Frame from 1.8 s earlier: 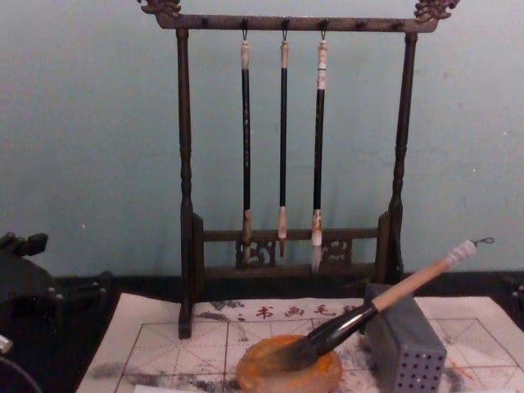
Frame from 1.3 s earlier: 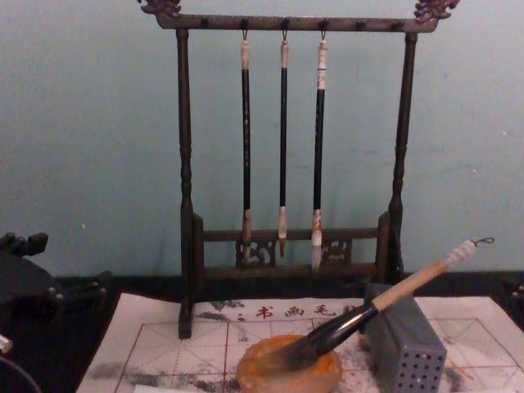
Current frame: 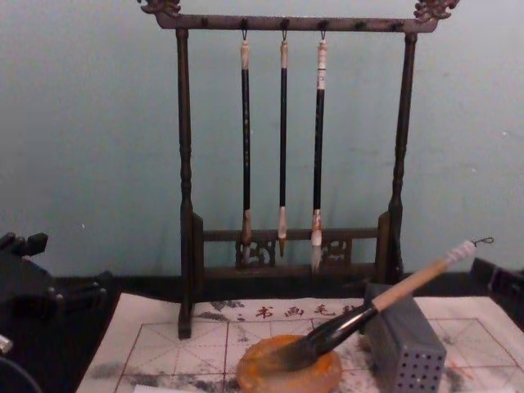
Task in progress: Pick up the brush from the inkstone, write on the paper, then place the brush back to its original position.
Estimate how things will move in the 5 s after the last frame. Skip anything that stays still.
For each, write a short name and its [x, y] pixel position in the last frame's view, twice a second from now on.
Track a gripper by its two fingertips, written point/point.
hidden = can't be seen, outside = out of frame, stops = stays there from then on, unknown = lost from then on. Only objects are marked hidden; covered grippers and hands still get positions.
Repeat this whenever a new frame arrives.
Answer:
robot's right gripper: [478, 264]/outside [466, 249]/[502, 275] [445, 241]/[473, 275] [432, 234]/[457, 272] [427, 231]/[450, 270] [424, 232]/[446, 272] [424, 233]/[446, 272] [424, 234]/[445, 271] [428, 243]/[440, 263] [434, 250]/[439, 258] [434, 250]/[439, 258]

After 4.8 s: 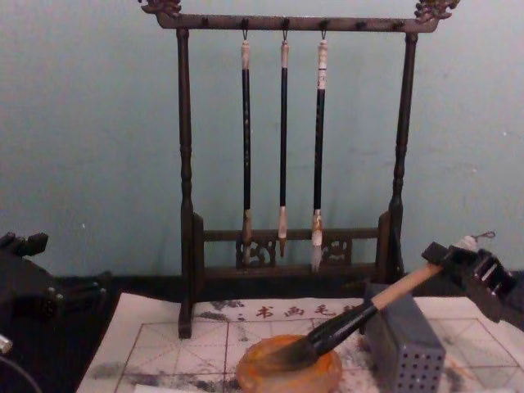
large calligraphy brush with wooden handle: [361, 312] [360, 304] [355, 273] [331, 288] [306, 312] [290, 339] [273, 350] [255, 361] [247, 380] [252, 385] [265, 381]
robot's right gripper: [434, 250]/[439, 258] [432, 239]/[437, 247] [431, 205]/[435, 213] [403, 204]/[406, 211] [367, 211]/[369, 217] [339, 230]/[341, 232] [312, 241]/[314, 241] [291, 246]/[293, 245] [271, 269]/[274, 267] [280, 272]/[283, 270] [298, 273]/[300, 272]

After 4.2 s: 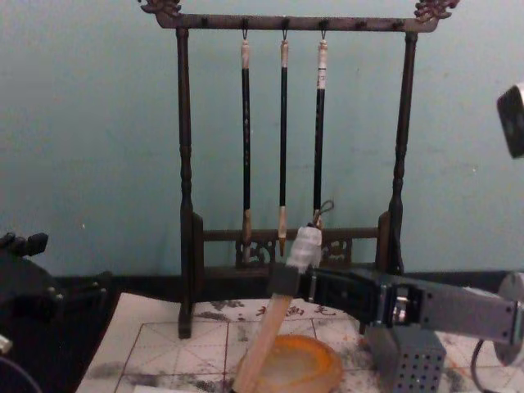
large calligraphy brush with wooden handle: [244, 388] [257, 384] [270, 379] [281, 375] [290, 371] [297, 358] [298, 342] [297, 324] [313, 298] [339, 286] [352, 289]
robot's right gripper: [272, 272]/[275, 270] [286, 273]/[289, 271] [305, 273]/[307, 272] [321, 269]/[323, 268] [331, 264]/[333, 263] [339, 254]/[341, 254] [348, 228]/[349, 229] [350, 217]/[353, 220] [364, 211]/[368, 215] [403, 207]/[409, 212] [414, 214]/[420, 219]

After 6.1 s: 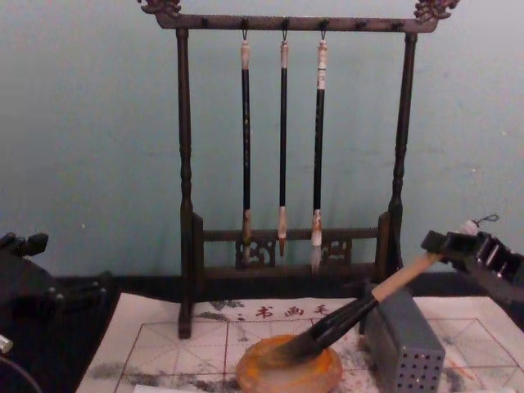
robot's right gripper: [432, 239]/[438, 246] [438, 254]/[444, 261] [437, 254]/[444, 261] [434, 252]/[443, 264] [425, 243]/[449, 271] [423, 238]/[454, 275] [423, 238]/[453, 275] [434, 249]/[467, 282] [446, 283]/[491, 293] [471, 304]/outside [473, 304]/outside

